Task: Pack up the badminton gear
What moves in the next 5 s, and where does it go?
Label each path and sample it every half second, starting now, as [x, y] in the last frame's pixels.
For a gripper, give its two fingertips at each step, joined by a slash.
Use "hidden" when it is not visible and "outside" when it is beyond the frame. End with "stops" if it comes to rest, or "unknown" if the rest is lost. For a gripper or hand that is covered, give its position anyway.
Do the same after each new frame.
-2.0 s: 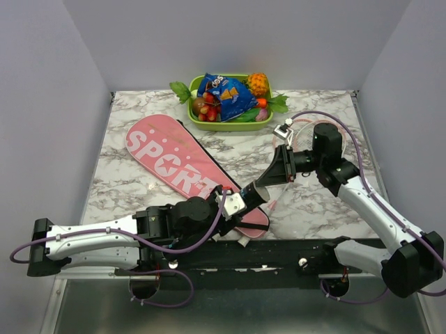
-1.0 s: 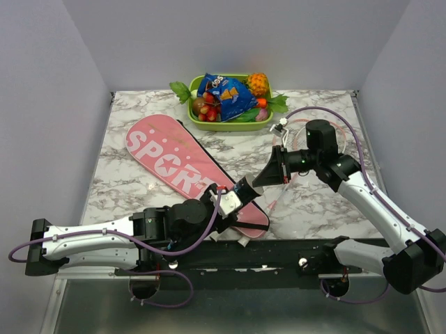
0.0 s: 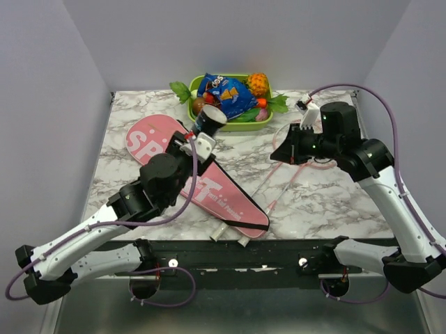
black shuttlecock tube: [188, 157] [148, 171] [132, 174] [123, 173] [98, 174] [98, 175] [107, 173] [111, 173] [104, 174] [98, 176] [101, 175]
pink racket bag: [191, 172] [191, 172] [191, 172] [191, 172] [191, 172] [191, 172] [191, 172] [190, 173] [186, 173] [195, 150] [211, 132]
robot's left gripper: [190, 136]/[208, 148] [146, 123]/[163, 128] [123, 142]/[139, 143] [107, 141]/[129, 142] [125, 119]/[150, 120] [155, 175]/[178, 170] [164, 203]/[185, 195] [168, 199]/[187, 190] [168, 196]/[187, 188] [163, 189]/[183, 181] [160, 186]/[180, 178]
robot's right gripper: [271, 156]/[271, 156] [265, 182]/[265, 182] [263, 196]/[263, 196] [261, 194]/[261, 194] [255, 183]/[259, 183] [236, 169]/[244, 170] [231, 178]/[239, 179] [228, 188]/[233, 190] [220, 197]/[220, 197] [216, 159]/[216, 159] [230, 156]/[230, 156]

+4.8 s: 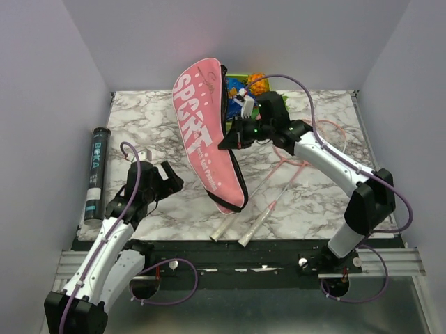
black shuttlecock tube: [97, 176] [107, 173] [110, 173] stops
pink racket bag: [207, 131] [215, 134] [192, 143] [181, 148] [180, 148] [180, 148] [179, 148] [177, 148] [174, 150] [175, 153] [175, 155]
robot's left gripper: [162, 188]/[182, 180] [158, 178]/[179, 171] [157, 166]/[180, 161] [183, 170]/[206, 171] [192, 162]/[215, 164] [190, 168]/[212, 172] [189, 171]/[211, 175] [191, 172]/[209, 176] [195, 183]/[199, 184] [196, 187]/[196, 187] [195, 179]/[195, 179]
robot's right gripper: [219, 147]/[219, 147] [229, 164]/[229, 164] [212, 148]/[221, 155] [239, 153]/[252, 155] [239, 169]/[252, 170] [240, 173]/[253, 173] [240, 174]/[252, 174] [239, 175]/[251, 175] [240, 177]/[251, 177] [239, 178]/[250, 178] [230, 179]/[239, 180]

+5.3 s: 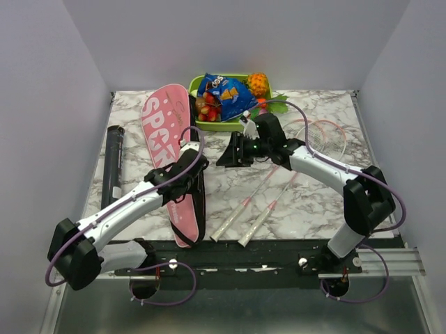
pink racket bag: [176, 157] [178, 161] [176, 162] [176, 162] [176, 162] [176, 162] [179, 157] [192, 148] [214, 137] [217, 133] [217, 133]
robot's left gripper: [192, 184]/[192, 184] [195, 186]/[195, 186] [196, 186]/[196, 186] [190, 189]/[190, 189] [187, 189]/[187, 189] [187, 190]/[187, 190] [187, 189]/[187, 189] [183, 184]/[183, 184] [183, 183]/[183, 183] [185, 182]/[186, 182] [187, 180]/[189, 180]
robot's right gripper: [217, 164]/[224, 166] [195, 161]/[203, 164] [183, 163]/[192, 166] [195, 171]/[205, 172] [195, 171]/[204, 173] [193, 176]/[203, 177] [194, 173]/[194, 173] [200, 137]/[200, 137] [233, 148]/[233, 148] [228, 154]/[239, 161] [229, 167]/[240, 171]

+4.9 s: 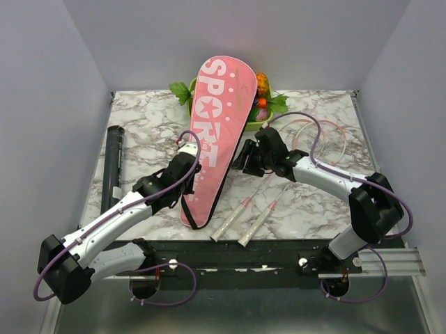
robot's left gripper: [187, 180]/[189, 181] [188, 179]/[190, 179] [189, 178]/[191, 178] [190, 178]/[191, 178] [191, 177]/[202, 180] [203, 180]/[217, 186] [196, 174]/[209, 179] [195, 174]/[209, 179] [200, 177]/[201, 177] [197, 177]/[197, 177] [194, 174]/[194, 174]
robot's right gripper: [232, 166]/[242, 171] [225, 169]/[234, 173] [221, 164]/[229, 167] [220, 162]/[225, 163] [220, 156]/[220, 156] [219, 150]/[219, 150] [219, 149]/[219, 149] [219, 148]/[219, 148] [219, 145]/[219, 145] [238, 149]/[246, 151] [275, 163]/[287, 167]

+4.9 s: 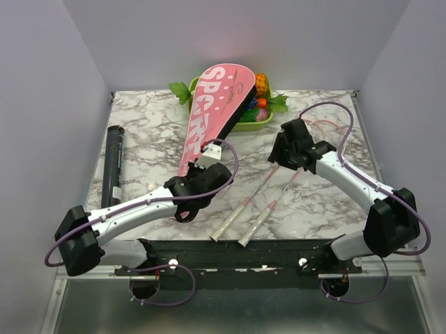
pink racket bag: [214, 134] [214, 135] [216, 134] [218, 133] [220, 132] [225, 129] [228, 127] [228, 126] [226, 126] [221, 125] [221, 127]
pink badminton racket: [293, 180] [293, 180] [295, 177] [297, 174] [299, 171] [293, 188] [295, 204] [300, 215] [296, 225] [295, 230] [290, 216]
robot's left gripper: [194, 174]/[194, 174] [202, 183]/[202, 183] [207, 186]/[207, 186] [206, 180]/[206, 180] [210, 176]/[210, 176] [216, 170]/[216, 170] [218, 166]/[218, 166] [218, 165]/[218, 165] [213, 165]/[213, 165] [198, 162]/[198, 162] [201, 165]/[201, 165]
robot's right gripper: [270, 158]/[282, 163] [287, 175]/[299, 180] [287, 184]/[294, 187] [290, 183]/[290, 183] [299, 175]/[299, 175] [292, 193]/[292, 193] [299, 209]/[299, 209] [300, 219]/[300, 219] [298, 230]/[298, 230] [297, 236]/[297, 236] [292, 218]/[292, 218]

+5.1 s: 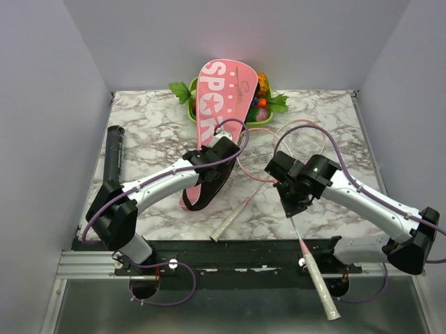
pink racket bag: [221, 127] [223, 129] [221, 130] [220, 131] [204, 138] [207, 144] [209, 150] [210, 154] [208, 157] stops
pink badminton racket: [289, 212] [277, 196] [259, 181] [247, 157] [237, 151] [235, 152] [233, 154] [231, 150] [230, 152] stops
robot's left gripper: [204, 167]/[204, 167] [211, 170]/[211, 170] [211, 171]/[211, 171] [223, 181]/[223, 181] [222, 187]/[222, 187] [233, 195]/[233, 195] [236, 195]/[236, 195] [238, 197]/[238, 197] [233, 198]/[233, 198] stops
robot's right gripper: [289, 214]/[289, 214] [277, 200]/[277, 200] [257, 188]/[257, 188] [245, 159]/[245, 159] [233, 156]/[233, 156] [235, 154]/[235, 154] [238, 162]/[238, 162] [219, 150]/[227, 149] [253, 158]/[267, 156] [270, 193]/[283, 191] [272, 203]/[286, 200]

